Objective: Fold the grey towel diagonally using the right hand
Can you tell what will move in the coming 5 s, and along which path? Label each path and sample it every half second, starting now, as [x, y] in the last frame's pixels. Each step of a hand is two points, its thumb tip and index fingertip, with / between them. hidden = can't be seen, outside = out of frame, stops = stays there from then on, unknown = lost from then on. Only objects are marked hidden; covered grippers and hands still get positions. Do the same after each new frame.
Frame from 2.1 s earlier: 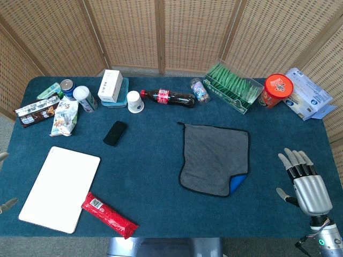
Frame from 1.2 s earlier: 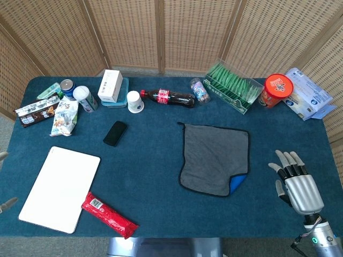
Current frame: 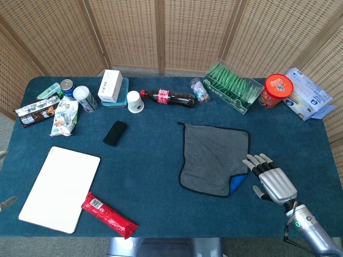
right robot hand: [254, 186]/[243, 161] [252, 189]/[240, 168] [242, 190]/[230, 173] [240, 188]/[229, 175] [239, 188]/[230, 179] [236, 188]/[228, 180] [229, 191]/[220, 185] [228, 189]/[220, 183] [231, 187]/[225, 183] stops

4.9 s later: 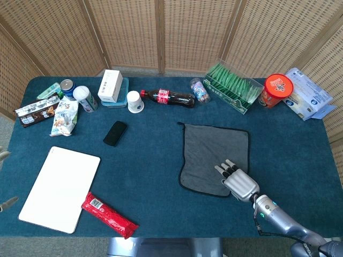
grey and blue towel: [214, 159] [214, 159] [214, 159] [214, 158] [212, 156] [210, 153] [207, 150] [205, 149] stops
left robot hand: [18, 198]/[10, 153] [17, 198]/[10, 153] [18, 198]/[11, 154] [18, 199]/[10, 154] [18, 198]/[9, 153] [17, 197]/[8, 153] [17, 196]/[9, 151] [17, 194]/[8, 150] [16, 193]/[5, 149] [14, 192]/[2, 148] [15, 194]/[5, 149]
right robot hand: [230, 188]/[225, 184] [230, 189]/[226, 185] [230, 187]/[227, 184] [228, 181]/[224, 178] [218, 172]/[215, 169] [208, 161]/[205, 158] [196, 149]/[194, 146] [192, 141]/[191, 138] [189, 138]/[186, 132] [187, 139]/[181, 124] [190, 144]/[181, 111]

